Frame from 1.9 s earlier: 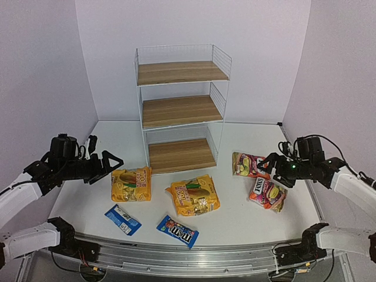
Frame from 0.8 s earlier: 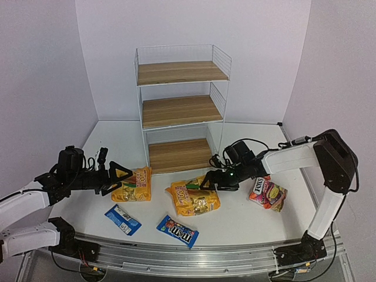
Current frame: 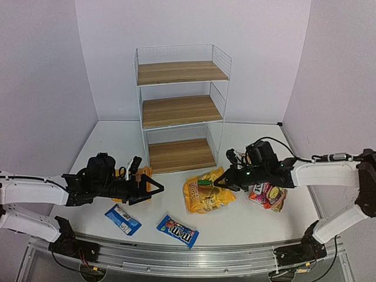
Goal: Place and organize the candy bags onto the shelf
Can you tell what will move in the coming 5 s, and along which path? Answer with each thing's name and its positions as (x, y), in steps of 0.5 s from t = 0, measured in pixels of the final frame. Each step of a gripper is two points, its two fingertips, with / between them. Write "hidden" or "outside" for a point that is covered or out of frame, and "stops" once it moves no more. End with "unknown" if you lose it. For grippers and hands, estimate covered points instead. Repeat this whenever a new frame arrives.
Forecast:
yellow candy bag: (208, 191) (213, 177) (215, 163) (207, 156) (210, 165) (211, 173) (206, 180) (202, 187) (201, 192) (203, 191) (210, 193)
robot's left gripper: (150, 195)/(163, 188) (187, 185)/(197, 179) (192, 180)/(205, 169) (202, 177)/(209, 164) (207, 175)/(208, 174) (204, 183)/(204, 182) (195, 188)/(196, 189) (192, 196)/(193, 196) (190, 201)/(190, 201) (191, 199)/(192, 199) (172, 178)/(188, 180)
robot's right gripper: (215, 183)/(216, 183) (224, 167)/(224, 167) (226, 158)/(226, 158) (217, 153)/(217, 153) (224, 165)/(224, 166) (226, 181)/(232, 190) (228, 197)/(232, 200) (221, 203)/(227, 205) (222, 202)/(227, 204) (217, 202)/(219, 203) (218, 197)/(218, 198)

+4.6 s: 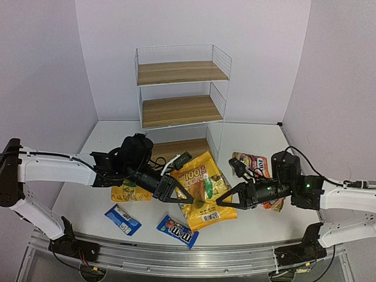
yellow candy bag: (204, 190) (211, 193) (188, 172) (179, 167) (180, 159) (184, 156) (189, 156) (192, 156) stops
robot's left gripper: (192, 199)/(192, 200) (158, 172)/(177, 170) (119, 174)/(140, 168) (115, 176)/(136, 168) (116, 175)/(137, 167) (119, 175)/(140, 167) (120, 176)/(141, 168) (120, 176)/(141, 168) (120, 176)/(142, 168) (120, 177)/(141, 169) (115, 187)/(136, 177)
robot's right gripper: (218, 202)/(218, 202) (216, 198)/(217, 198) (190, 175)/(191, 176) (180, 173)/(180, 173) (179, 160)/(179, 160) (186, 158)/(189, 159) (196, 163)/(201, 163) (199, 162)/(210, 161) (196, 165)/(213, 163) (180, 188)/(197, 182) (184, 176)/(201, 170)

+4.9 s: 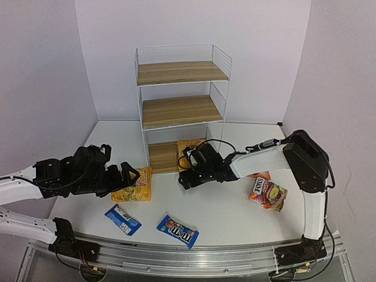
yellow candy bag: (131, 184) (131, 184) (131, 184) (131, 184) (134, 184) (138, 183) (168, 197) (189, 215) (194, 221) (199, 216) (204, 183)
robot's left gripper: (117, 184)/(138, 175) (107, 196)/(128, 183) (101, 196)/(120, 182) (109, 193)/(123, 183) (118, 188)/(125, 184) (121, 182)/(121, 182) (151, 183)/(151, 183) (180, 206)/(180, 207) (184, 209)/(183, 210) (188, 200)/(186, 207) (155, 158)/(172, 162)
robot's right gripper: (181, 180)/(198, 174) (189, 168)/(206, 165) (196, 180)/(213, 178) (192, 185)/(207, 184) (191, 186)/(205, 186) (193, 189)/(206, 188) (202, 184)/(211, 175) (207, 187)/(207, 170) (196, 202)/(195, 193) (197, 201)/(197, 201) (216, 169)/(216, 169)

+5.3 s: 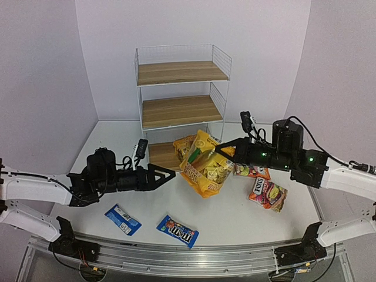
yellow candy bag: (207, 164) (199, 143) (200, 147) (208, 157) (190, 187) (188, 183) (187, 185) (187, 190) (187, 190) (187, 184) (194, 191)
robot's left gripper: (164, 176)/(174, 173) (190, 170)/(192, 165) (193, 170)/(194, 166) (200, 170)/(200, 170) (183, 189)/(183, 190) (179, 190)/(178, 191) (170, 194)/(170, 195) (172, 196)/(171, 196) (171, 195)/(171, 196) (161, 177)/(152, 210) (117, 166)/(141, 164)
robot's right gripper: (217, 148)/(217, 148) (211, 131)/(211, 131) (210, 137)/(210, 138) (223, 144)/(224, 153) (225, 183)/(234, 187) (214, 190)/(219, 200) (207, 177)/(204, 190) (197, 179)/(193, 196) (199, 187)/(195, 196) (197, 184)/(197, 185) (201, 193)/(202, 194)

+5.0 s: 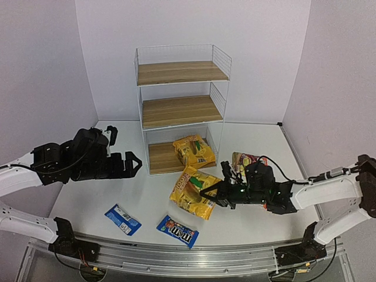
yellow candy bag: (196, 192) (178, 176) (171, 164) (167, 157) (169, 149) (164, 151) stops
robot's left gripper: (117, 166)/(141, 164) (98, 163)/(116, 152) (97, 168)/(115, 159) (97, 169)/(115, 160) (97, 169)/(114, 160) (95, 172)/(112, 162) (97, 175)/(113, 165) (99, 175)/(115, 165) (101, 175)/(117, 166) (102, 176)/(117, 166) (102, 193)/(122, 184)
robot's right gripper: (201, 193)/(202, 194) (175, 180)/(176, 181) (172, 164)/(173, 165) (167, 159)/(168, 160) (168, 151)/(169, 151) (162, 151)/(164, 153) (160, 151)/(169, 159) (161, 158)/(174, 169) (158, 157)/(173, 168) (154, 156)/(170, 166) (180, 173)/(203, 179)

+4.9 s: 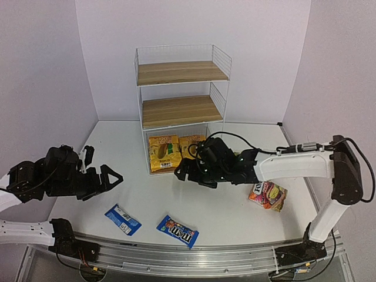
red Fox's candy bag: (251, 165) (251, 165) (251, 165) (250, 165) (249, 165) (247, 164) (238, 161) (218, 173) (210, 174) (208, 173) (206, 147)
robot's left gripper: (103, 188)/(122, 179) (97, 209)/(117, 198) (106, 209)/(126, 198) (107, 207)/(128, 195) (106, 206)/(127, 193) (108, 202)/(129, 191) (136, 186)/(152, 181) (171, 184)/(180, 180) (187, 186)/(190, 183) (191, 186)/(191, 186) (192, 162)/(193, 162)
robot's right gripper: (176, 172)/(198, 179) (229, 166)/(250, 177) (251, 157)/(268, 171) (253, 166)/(270, 177) (253, 169)/(265, 175) (260, 168)/(261, 168) (253, 158)/(254, 159) (236, 168)/(237, 168) (230, 168)/(230, 168) (228, 168)/(229, 169) (237, 144)/(248, 147)

